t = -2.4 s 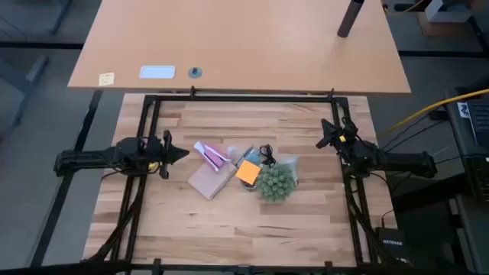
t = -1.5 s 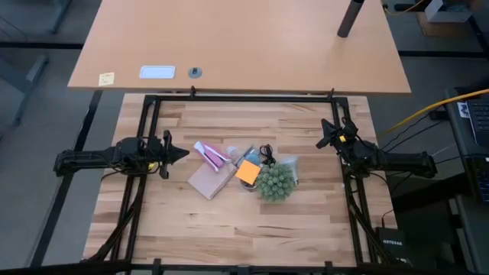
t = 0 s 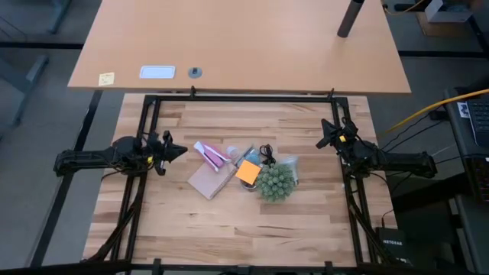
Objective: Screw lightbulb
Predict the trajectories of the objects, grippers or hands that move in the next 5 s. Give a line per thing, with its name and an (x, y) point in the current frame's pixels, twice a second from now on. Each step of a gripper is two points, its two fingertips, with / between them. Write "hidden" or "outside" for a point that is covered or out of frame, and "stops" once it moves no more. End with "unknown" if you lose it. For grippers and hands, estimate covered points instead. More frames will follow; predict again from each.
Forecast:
orange sticky note pad: (248, 172) (248, 172) (248, 172) (248, 172) (248, 172) (248, 172) (249, 172) (250, 165) (249, 137) (237, 130) (235, 132)
robot's left gripper: (188, 149)/(188, 149) (182, 141)/(182, 141) (192, 149)/(192, 149) (227, 158)/(227, 159) (231, 161)/(232, 167) (233, 174)/(236, 178) (240, 171)/(242, 173) (243, 164)/(243, 164) (242, 135)/(242, 135) (231, 131)/(231, 131) (228, 118)/(231, 119)

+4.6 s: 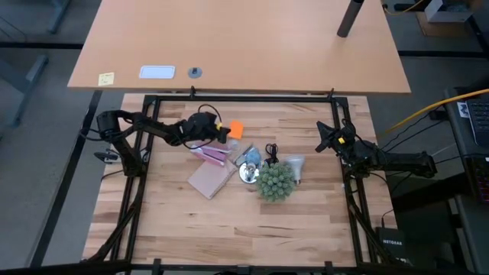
orange sticky note pad: (235, 130) (235, 133) (235, 133) (235, 131) (236, 124) (236, 118) stops
pink notebook: (212, 176) (212, 176) (213, 176) (214, 171) (215, 156) (213, 140) (213, 136) stops
pink and white stapler: (210, 154) (210, 154) (210, 153) (209, 150) (205, 139) (200, 126) (196, 123) stops
small pale pink bottle: (234, 145) (234, 145) (234, 145) (236, 143) (238, 134) (238, 124) stops
grey stapler: (246, 155) (246, 155) (246, 155) (247, 154) (250, 146) (251, 137) stops
robot's left gripper: (230, 131)/(231, 131) (232, 115)/(234, 116) (231, 187)/(230, 189) (223, 169)/(223, 169) (221, 146)/(221, 147) (214, 125)/(215, 125) (231, 146)/(231, 147) (236, 169)/(236, 169) stops
robot's right gripper: (318, 123)/(318, 123) (318, 123)/(318, 123) (317, 123)/(317, 123) (310, 130)/(310, 130) (307, 133)/(307, 133) (306, 133)/(307, 133) (304, 136)/(304, 136) (300, 152)/(300, 149) (298, 160)/(297, 153) (287, 175)/(285, 167) (282, 182)/(280, 175)

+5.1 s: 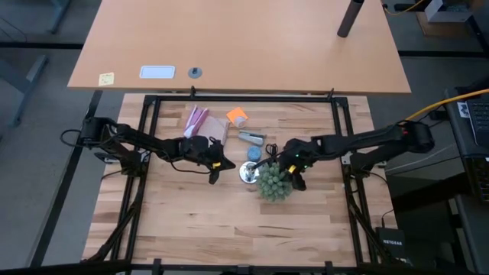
green artificial succulent: (274, 182) (271, 179) (266, 160) (271, 138) (278, 117) (279, 114) stops
robot's right gripper: (281, 182)/(279, 174) (276, 176)/(276, 175) (272, 156)/(271, 155) (280, 124)/(280, 123) (285, 109)/(285, 108) (283, 112)/(284, 111) (285, 114)/(286, 111) (288, 115)/(292, 106) (286, 116)/(290, 105) (274, 158)/(274, 147) (262, 177)/(261, 167)

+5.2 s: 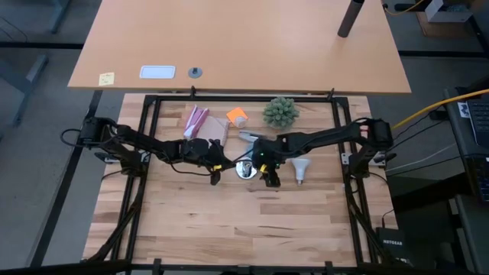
robot's left gripper: (236, 165)/(236, 166) (236, 165)/(236, 166) (236, 165)/(236, 166) (237, 164)/(237, 165) (249, 154)/(249, 154) (281, 157)/(281, 158) (294, 164)/(295, 169) (294, 158)/(295, 164) (291, 151)/(293, 156) (283, 155)/(285, 161) (279, 158)/(280, 164)
robot's right gripper: (260, 178)/(259, 168) (252, 150)/(253, 140) (258, 129)/(259, 119) (293, 132)/(294, 121) (305, 156)/(305, 145) (307, 153)/(311, 144) (316, 153)/(324, 147) (312, 162)/(320, 159) (303, 171)/(313, 170) (297, 173)/(307, 174) (296, 172)/(306, 174)

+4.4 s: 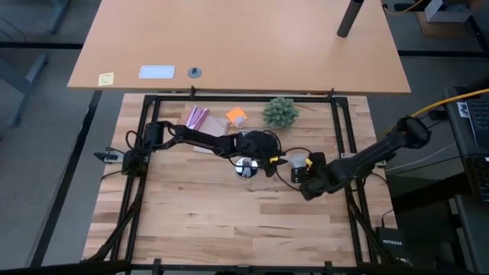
white light bulb: (300, 167) (300, 167) (301, 167) (302, 164) (303, 162) (299, 147) (294, 138) (280, 141) (269, 139) (264, 133) (258, 127)
robot's left gripper: (285, 154)/(287, 160) (279, 158)/(280, 164) (279, 158)/(280, 164) (279, 158)/(280, 164) (275, 152)/(276, 158) (261, 130)/(263, 136) (228, 119)/(230, 126) (223, 120)/(224, 127) (218, 124)/(219, 131) (210, 116)/(212, 123) (225, 123)/(227, 129)
robot's right gripper: (298, 172)/(308, 173) (296, 171)/(306, 173) (295, 170)/(305, 172) (297, 169)/(304, 170) (299, 164)/(306, 165) (296, 151)/(303, 150) (288, 144)/(295, 142) (278, 149)/(285, 145) (258, 144)/(264, 138) (264, 122)/(267, 114) (260, 135)/(260, 128)

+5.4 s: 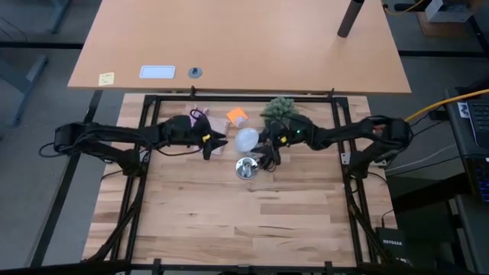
white light bulb: (248, 142) (244, 155) (249, 150) stops
robot's left gripper: (226, 138)/(228, 143) (233, 149)/(234, 153) (234, 146)/(236, 151) (235, 146)/(236, 150) (236, 144)/(237, 149) (228, 142)/(229, 147) (231, 157)/(232, 162) (233, 153)/(235, 158) (236, 150)/(238, 155) stops
robot's right gripper: (251, 151)/(249, 144) (246, 162)/(245, 155) (246, 158)/(247, 151) (247, 162)/(247, 155) stops

